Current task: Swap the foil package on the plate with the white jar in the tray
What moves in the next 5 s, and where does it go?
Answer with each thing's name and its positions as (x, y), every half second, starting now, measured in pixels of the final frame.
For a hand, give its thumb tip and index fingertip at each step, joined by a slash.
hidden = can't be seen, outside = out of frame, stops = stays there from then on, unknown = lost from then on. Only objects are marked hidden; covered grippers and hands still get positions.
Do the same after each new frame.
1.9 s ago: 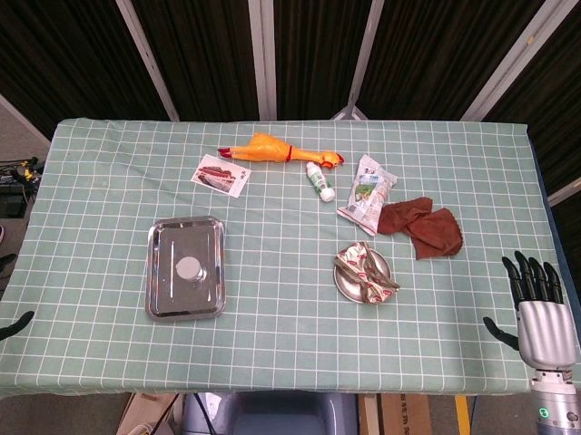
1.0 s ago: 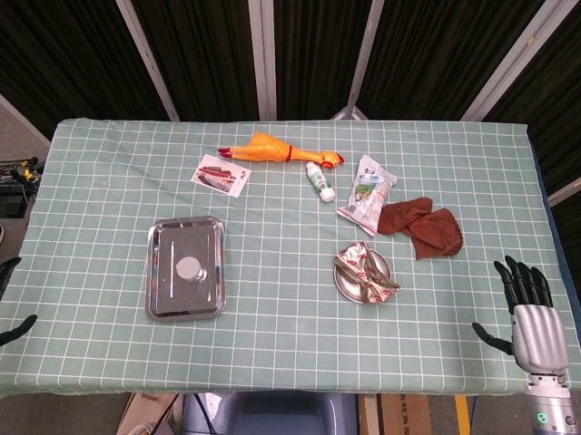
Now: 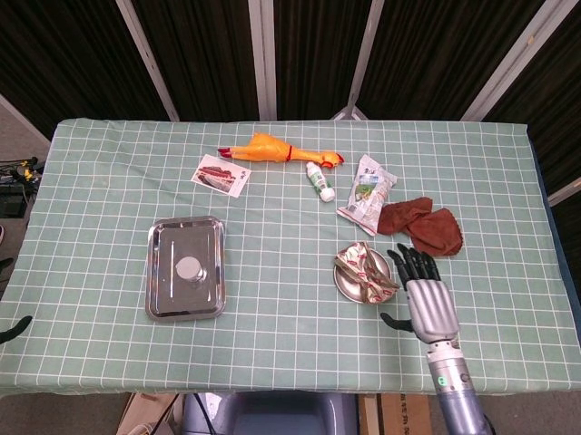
gold and red foil package: (366, 273) (366, 273) (366, 273) (366, 273) (365, 272) (363, 272) (361, 271) (352, 264) (316, 249) (288, 242) (279, 243)
left robot hand: (32, 317)/(13, 259) (24, 317)/(2, 260) (23, 316)/(0, 260) (21, 315)/(0, 259) (19, 313)/(0, 258) (19, 313)/(0, 257) (20, 313)/(0, 257) (19, 314)/(0, 257) (16, 312)/(0, 256) (10, 310)/(0, 255) (6, 310)/(0, 255)
right robot hand: (380, 314)/(388, 250) (351, 302)/(356, 244) (357, 297)/(364, 240) (361, 290)/(368, 236) (358, 287)/(366, 242) (358, 285)/(365, 248) (359, 282)/(364, 251) (354, 274)/(355, 246) (320, 260)/(319, 231) (292, 256)/(290, 224) (282, 259)/(278, 221)

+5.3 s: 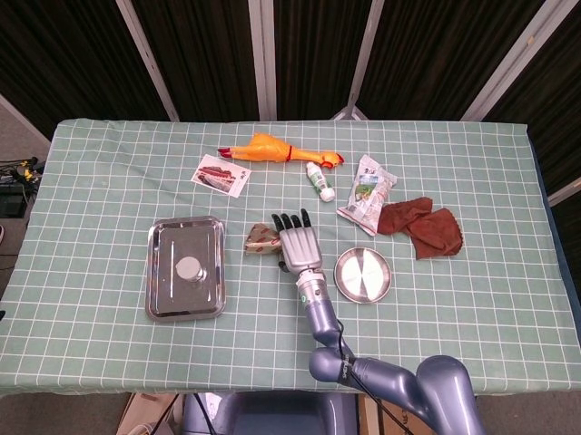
small white jar: (190, 268) (190, 268) (190, 268) (190, 268) (190, 268) (190, 268) (190, 269) (192, 273) (199, 268) (242, 276) (276, 285)
left robot hand: (5, 311)/(0, 255) (14, 310)/(0, 255) (54, 311)/(45, 256) (113, 288)/(117, 234) (152, 286)/(161, 234) (177, 290)/(190, 242) (184, 291)/(199, 251) (185, 288)/(199, 255) (190, 283)/(205, 249) (237, 289)/(250, 258) (271, 297)/(285, 267)
right robot hand: (280, 263)/(273, 215) (289, 268)/(282, 211) (407, 275)/(422, 215) (459, 324)/(476, 262) (466, 322)/(487, 261) (470, 320)/(495, 260) (470, 319)/(497, 259) (470, 319)/(497, 259) (470, 319)/(499, 259) (472, 318)/(501, 258) (474, 316)/(503, 258)

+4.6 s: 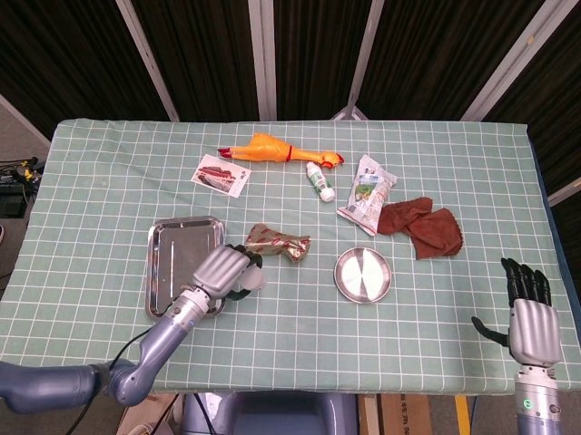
gold and red foil package: (277, 243) (277, 243) (280, 243) (280, 243) (280, 243) (281, 243) (288, 243) (276, 243) (192, 249) (177, 265) (179, 276)
small white jar: (252, 278) (282, 286) (286, 290) stops
left robot hand: (249, 291)/(261, 260) (276, 298)/(291, 268) (288, 315)/(307, 276) (275, 278)/(290, 234) (274, 268)/(285, 225) (275, 258)/(282, 221) (284, 255)/(290, 229) (271, 254)/(278, 227) (183, 261)/(194, 232) (167, 277)/(180, 249) (172, 287)/(186, 257)

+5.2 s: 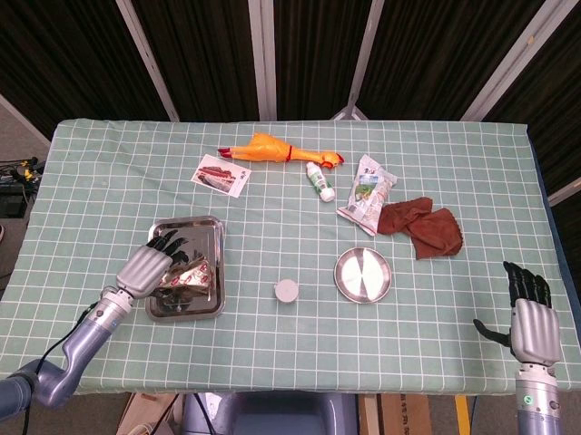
small white jar: (286, 290) (286, 290) (286, 290) (286, 290) (286, 290) (286, 290) (286, 290) (286, 290) (287, 289) (312, 262) (353, 260)
left robot hand: (172, 290)/(188, 257) (116, 293)/(122, 250) (73, 301)/(67, 253) (65, 298)/(56, 250) (54, 292)/(42, 244) (54, 290)/(40, 243) (54, 290)/(39, 242) (52, 289)/(37, 241) (51, 289)/(35, 241) (46, 288)/(28, 240) (45, 287)/(25, 239)
right robot hand: (473, 320)/(504, 262) (442, 324)/(452, 262) (381, 326)/(366, 264) (324, 319)/(304, 262) (298, 318)/(277, 271) (293, 312)/(276, 273) (288, 307)/(276, 275) (285, 305)/(276, 278) (286, 304)/(278, 276) (310, 275)/(304, 247) (350, 274)/(345, 246)

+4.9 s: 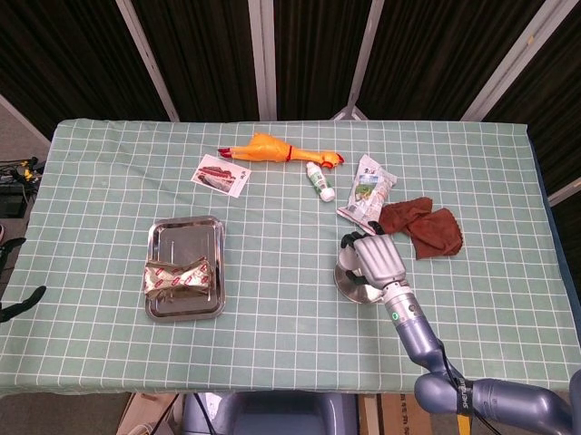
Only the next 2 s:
small white jar: (350, 258) (365, 267) stops
left robot hand: (45, 287)/(25, 239) (45, 288)/(25, 239) (46, 290)/(29, 241) (50, 297)/(34, 246) (52, 302)/(36, 248)
right robot hand: (347, 272)/(342, 244) (362, 280)/(358, 253) (368, 292)/(356, 238) (432, 296)/(440, 237) (471, 299)/(490, 236)

